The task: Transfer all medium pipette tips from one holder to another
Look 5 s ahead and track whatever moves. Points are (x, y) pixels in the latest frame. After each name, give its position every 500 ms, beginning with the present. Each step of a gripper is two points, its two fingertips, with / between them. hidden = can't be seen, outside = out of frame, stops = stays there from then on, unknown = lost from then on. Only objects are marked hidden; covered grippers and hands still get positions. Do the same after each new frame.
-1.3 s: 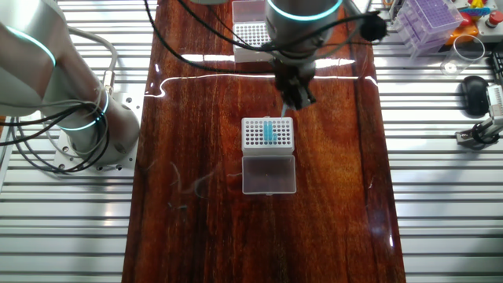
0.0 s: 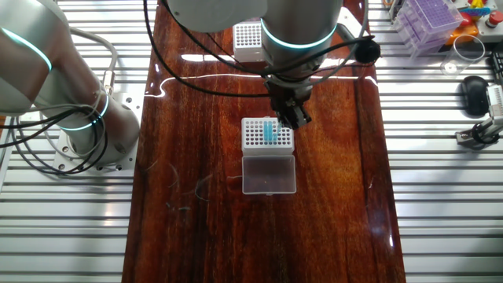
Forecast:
gripper: (283, 121)/(285, 123) (283, 121)/(284, 123) (283, 121)/(284, 123) (285, 120)/(286, 122) (285, 118)/(286, 120) (282, 119)/(284, 121) (280, 120)/(281, 122) (278, 116)/(284, 125) (281, 108)/(288, 120) (282, 109)/(285, 114) (271, 102)/(271, 102)

